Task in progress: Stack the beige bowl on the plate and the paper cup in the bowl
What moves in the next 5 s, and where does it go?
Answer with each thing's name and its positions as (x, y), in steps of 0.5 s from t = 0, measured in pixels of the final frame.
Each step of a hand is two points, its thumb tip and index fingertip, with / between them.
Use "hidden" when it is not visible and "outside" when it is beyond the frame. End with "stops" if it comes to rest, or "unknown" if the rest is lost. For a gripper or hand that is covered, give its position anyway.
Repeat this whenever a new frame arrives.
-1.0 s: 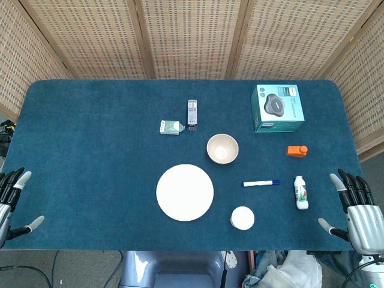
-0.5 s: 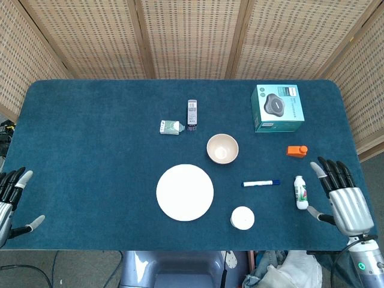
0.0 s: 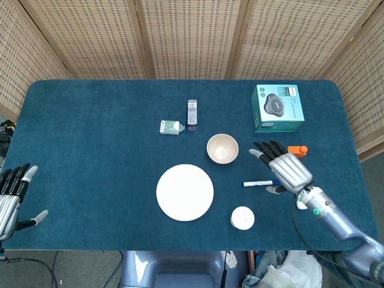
beige bowl: (223, 149) (223, 149) (222, 149) (217, 149) (202, 152) (182, 178) (178, 188) (184, 188) stops
left robot hand: (47, 211)/(37, 167) (44, 207)/(30, 162) (41, 205)/(25, 160) (40, 204)/(23, 159) (40, 205)/(24, 160) (38, 206)/(20, 161) (35, 206)/(16, 160) (36, 207)/(18, 160) (37, 208)/(21, 162) stops
right robot hand: (267, 188)/(250, 151) (237, 178)/(223, 148) (225, 172)/(217, 151) (219, 165)/(215, 152) (212, 166)/(207, 154) (195, 191)/(187, 179) (191, 198)/(181, 188) (203, 199)/(185, 181) (228, 210)/(201, 185) (253, 229)/(229, 209) (253, 234)/(236, 217)

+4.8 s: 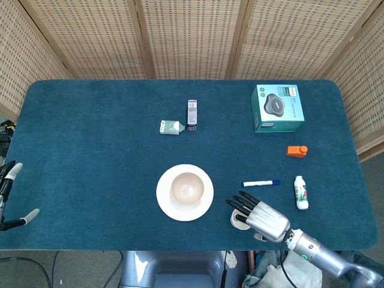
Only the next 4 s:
white paper cup: (242, 218) (242, 218) (236, 220) (226, 206) (205, 194) (192, 190) (189, 190) (187, 185) (187, 186)
right robot hand: (255, 236)/(236, 218) (250, 232)/(237, 216) (244, 229)/(235, 219) (235, 216)/(227, 205) (213, 204)/(204, 191) (200, 201)/(190, 187) (197, 200)/(188, 187) (202, 206)/(185, 184) (249, 208)/(232, 169)

